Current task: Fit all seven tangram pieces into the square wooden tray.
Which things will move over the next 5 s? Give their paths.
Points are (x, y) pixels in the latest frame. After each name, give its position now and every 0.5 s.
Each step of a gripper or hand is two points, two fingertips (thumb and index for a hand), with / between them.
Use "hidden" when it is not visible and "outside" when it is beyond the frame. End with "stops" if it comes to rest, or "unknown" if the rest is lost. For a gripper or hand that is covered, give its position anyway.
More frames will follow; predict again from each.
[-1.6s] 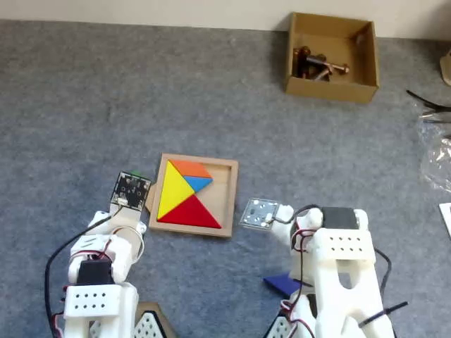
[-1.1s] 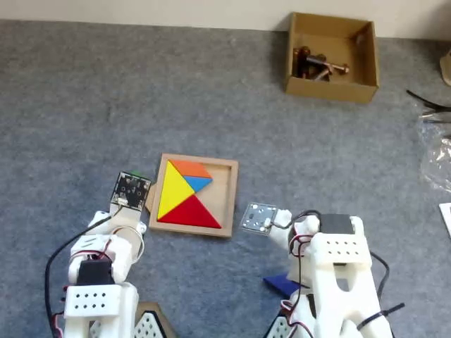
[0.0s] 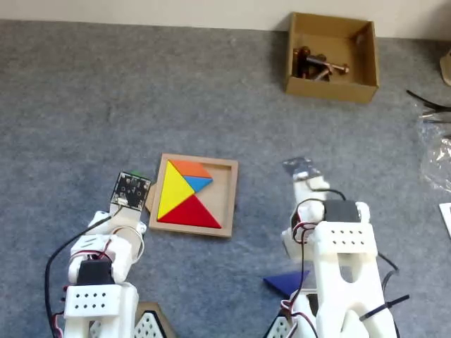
right gripper: (307, 256)/(319, 252) (308, 256)/(319, 253) (324, 253)/(335, 252) (358, 245)/(369, 248) (400, 255)/(409, 262) (424, 259)/(432, 267) (395, 242)/(404, 247) (346, 219)/(356, 219) (316, 218)/(326, 216) (296, 230)/(306, 227) (288, 236)/(297, 232)

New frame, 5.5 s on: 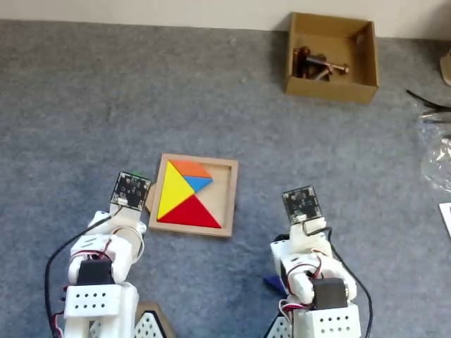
dark blue triangular tangram piece: (288, 282) (288, 282) (288, 282) (288, 282) (286, 283) (283, 284) hidden (427, 289) (345, 250) (321, 241) (321, 241)
hand on the right: outside outside outside outside outside (309, 296)/(309, 277) (349, 300)/(351, 284) (437, 301)/(444, 297) (440, 314)/(431, 305) outside outside

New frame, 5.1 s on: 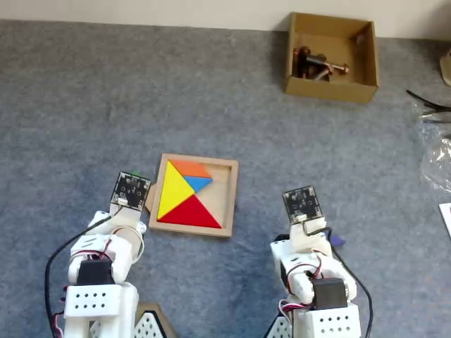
right gripper: (285, 237)/(295, 234) (285, 237)/(295, 234) (302, 227)/(311, 224) (313, 229)/(322, 226) (324, 231)/(334, 229) (329, 241)/(338, 240) (325, 253)/(335, 252) (318, 253)/(328, 252) (311, 243)/(321, 241) (310, 239)/(320, 236) (303, 240)/(313, 238)

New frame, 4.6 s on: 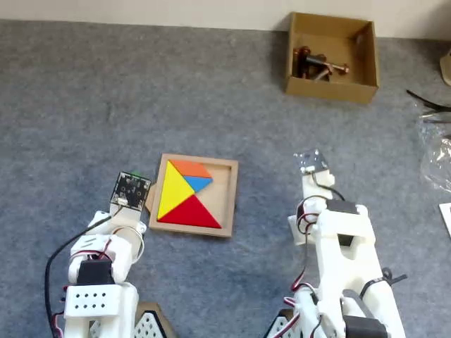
right gripper: (310, 239)/(320, 236) (301, 241)/(311, 238) (294, 242)/(304, 238) (300, 230)/(309, 226) (306, 218)/(315, 214) (308, 218)/(316, 213) (307, 222)/(312, 214) (297, 223)/(301, 214) (291, 220)/(295, 211) (292, 216)/(297, 208) (297, 221)/(304, 214)

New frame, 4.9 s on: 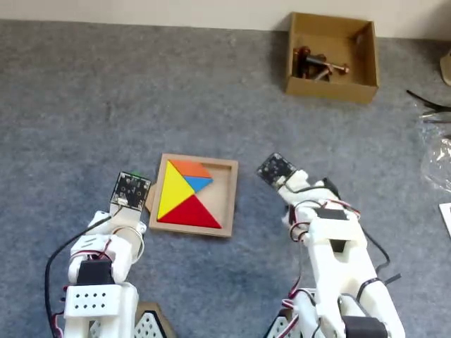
dark blue triangular tangram piece: hidden hidden hidden hidden hidden hidden hidden (307, 195) (307, 195) (306, 195) (296, 195)
right gripper: (297, 223)/(304, 215) (297, 214)/(304, 207) (297, 206)/(305, 199) (301, 213)/(309, 206) (306, 223)/(314, 216) (307, 221)/(315, 215) (307, 207)/(316, 202) (302, 204)/(314, 199) (302, 204)/(314, 198) (304, 203)/(315, 196) (299, 203)/(310, 196)

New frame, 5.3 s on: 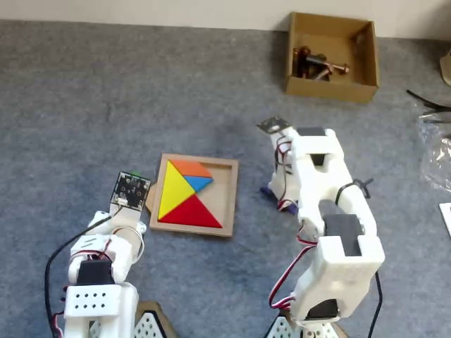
dark blue triangular tangram piece: (282, 196) (273, 194) (273, 195) (273, 195) (273, 195) (273, 195) (273, 195) (273, 196) (273, 196) hidden hidden
right gripper: (290, 204)/(301, 197) (283, 212)/(293, 204) (288, 199)/(297, 192) (291, 198)/(297, 189) (276, 202)/(283, 192) (272, 209)/(280, 197) (270, 209)/(279, 195) (270, 206)/(280, 192) (270, 204)/(281, 189) (271, 206)/(281, 193) (271, 208)/(281, 195)

